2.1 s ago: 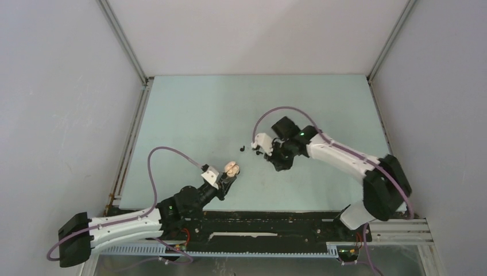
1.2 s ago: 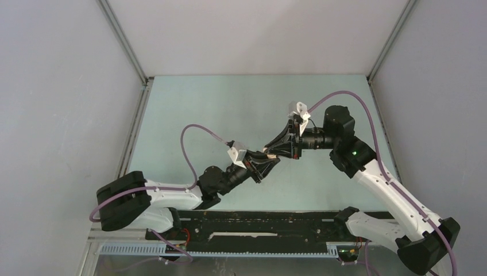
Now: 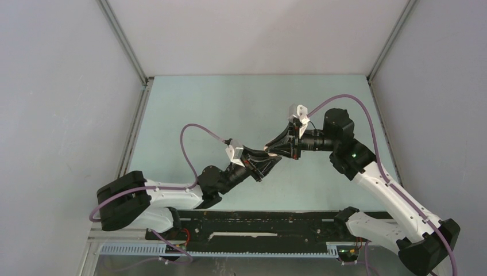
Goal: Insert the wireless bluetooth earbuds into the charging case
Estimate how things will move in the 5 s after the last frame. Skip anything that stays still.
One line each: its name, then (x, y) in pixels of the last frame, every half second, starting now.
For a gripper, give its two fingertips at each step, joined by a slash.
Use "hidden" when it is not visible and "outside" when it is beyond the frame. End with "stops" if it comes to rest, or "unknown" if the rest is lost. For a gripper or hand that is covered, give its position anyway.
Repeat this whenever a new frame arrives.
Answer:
beige charging case: (270, 151) (270, 149) (269, 148) (269, 147) (269, 150) (271, 160) (273, 177) stops
beige earbud: (266, 149) (266, 149) (266, 149) (266, 150) (266, 153) (268, 163) (271, 180) stops
robot's left gripper: (279, 153)/(280, 155) (277, 153)/(279, 155) (277, 152)/(279, 155) (275, 152)/(277, 154) (276, 154)/(278, 157) (274, 166)/(275, 169) (274, 182)/(275, 185) stops
robot's right gripper: (265, 148)/(266, 146) (266, 148)/(266, 146) (265, 148)/(266, 147) (265, 150)/(266, 146) (267, 151)/(268, 145) (273, 156)/(277, 132) (274, 170)/(274, 149) (271, 180)/(269, 160) (271, 182)/(270, 163) (273, 181)/(271, 162) (276, 181)/(274, 161)

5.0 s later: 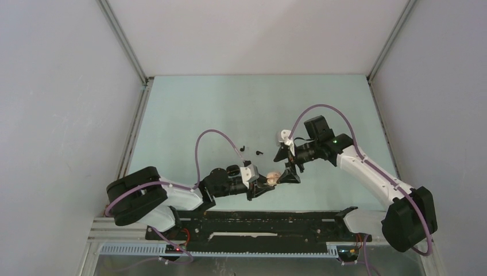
beige charging case: (273, 178) (269, 172) (279, 166) (307, 152) (304, 154) stops
black charging case: (233, 170) hidden hidden (233, 170) (233, 170) (233, 170) (233, 170) (234, 171) (236, 172) (241, 175) (248, 175)
robot's left gripper: (274, 183)/(275, 186) (269, 174)/(270, 177) (279, 170)/(280, 172) (306, 157)/(308, 158) (304, 161)/(306, 160) (295, 161)/(301, 160) (255, 162)/(263, 164) (221, 165)/(234, 164) (232, 169)/(243, 168) (237, 176)/(248, 176) (239, 179)/(249, 179)
robot's right gripper: (276, 181)/(274, 162) (280, 185)/(275, 166) (286, 149)/(297, 131) (325, 119)/(348, 115) (323, 119)/(346, 115) (322, 119)/(344, 115) (307, 129)/(324, 119) (300, 135)/(313, 124) (300, 136)/(314, 124) (300, 136)/(313, 125) (288, 143)/(299, 131)

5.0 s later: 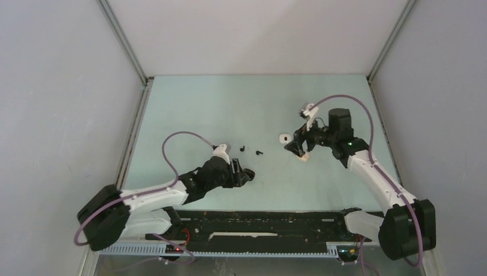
black charging case: (248, 175) (248, 175) (248, 175) (252, 171) (263, 160) (266, 162) (266, 164) (265, 166) (265, 169) (264, 180) (265, 184)
robot's left gripper: (238, 178)/(248, 177) (212, 167)/(226, 165) (207, 172)/(224, 168) (209, 170)/(222, 167) (235, 175)/(245, 176) (254, 166)/(261, 168) (261, 166)/(265, 165) (265, 167)/(267, 167) (266, 169)/(267, 168) (263, 184)/(264, 187) (264, 184)/(265, 187)
robot's right gripper: (285, 146)/(294, 133) (256, 173)/(261, 157) (247, 183)/(251, 168) (247, 179)/(249, 172) (263, 165)/(263, 155) (266, 168)/(266, 158) (265, 170)/(265, 160) (266, 171)/(265, 161) (269, 172)/(268, 159) (275, 168)/(274, 158) (267, 184)/(265, 176)

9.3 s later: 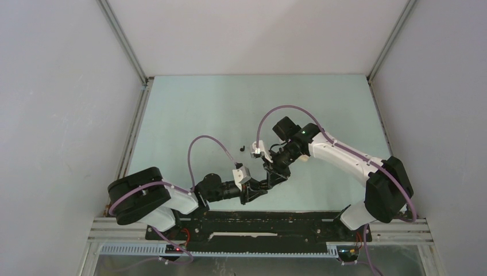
black charging case: (265, 185) (266, 185) (267, 186) (258, 180) (247, 171) (242, 171) (243, 174) stops
robot's left gripper: (267, 187)/(268, 190) (267, 187)/(268, 190) (267, 189)/(268, 192) (269, 191)/(269, 194) (253, 174)/(254, 177) (245, 177)/(247, 180) (245, 177)/(247, 180) (246, 179)/(248, 182) stops
robot's right gripper: (268, 186)/(267, 182) (268, 185)/(267, 182) (269, 185)/(267, 179) (271, 172)/(269, 166) (273, 144)/(274, 141) (254, 145)/(256, 141) (252, 149)/(255, 143) (255, 153)/(258, 147) (256, 155)/(258, 150) (257, 155)/(258, 152) (259, 144)/(259, 142)

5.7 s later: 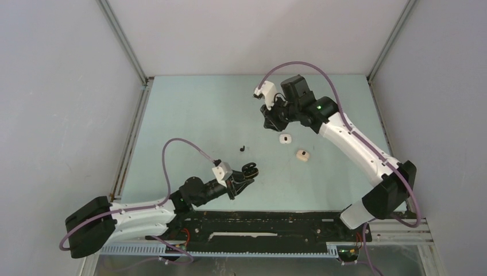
black charging case: (250, 170) (253, 152) (258, 146) (258, 144) stops
black earbud: (266, 127) (270, 123) (263, 136) (262, 134) (261, 134) (259, 136) stops
robot's left gripper: (252, 175)/(253, 178) (255, 158)/(258, 159) (262, 151)/(264, 153) stops
robot's right gripper: (266, 125)/(267, 123) (270, 120)/(271, 119) (263, 134)/(264, 133) (261, 131)/(262, 130) (260, 132)/(261, 131) (259, 133)/(260, 131) (258, 135)/(260, 133) (258, 135)/(259, 133) (259, 134)/(260, 132) stops

